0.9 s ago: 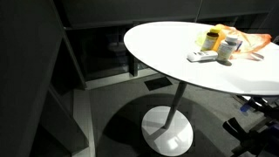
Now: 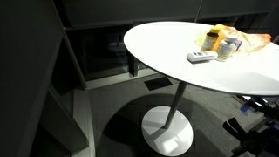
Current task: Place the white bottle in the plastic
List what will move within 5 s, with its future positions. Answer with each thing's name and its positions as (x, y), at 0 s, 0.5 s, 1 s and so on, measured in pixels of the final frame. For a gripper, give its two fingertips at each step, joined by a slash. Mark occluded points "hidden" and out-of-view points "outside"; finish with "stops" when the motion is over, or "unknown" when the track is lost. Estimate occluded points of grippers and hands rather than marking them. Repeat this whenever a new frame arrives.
white bottle: (227, 48) (227, 48) (227, 48) (227, 48) (227, 48) (226, 49) (225, 49) (235, 37) (249, 22) (253, 23) (246, 30)
gripper: outside outside/(271, 1) (269, 1)/(257, 5) (257, 10)/(247, 15) (239, 24)/(230, 29) (232, 36)/(225, 39) (228, 40)/(224, 42) (237, 28)/(235, 29) (256, 10)/(252, 11) (259, 13)/(254, 14) (250, 22)/(245, 23)

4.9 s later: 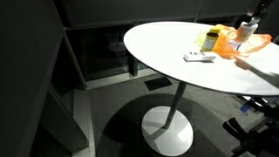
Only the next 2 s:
white bottle: (247, 30) (239, 32) (232, 34) (229, 37) (227, 39)
gripper: (251, 21)/(246, 22) (242, 25)/(237, 26) (233, 26)/(229, 27) (231, 30)/(227, 31) (239, 22)/(232, 24)

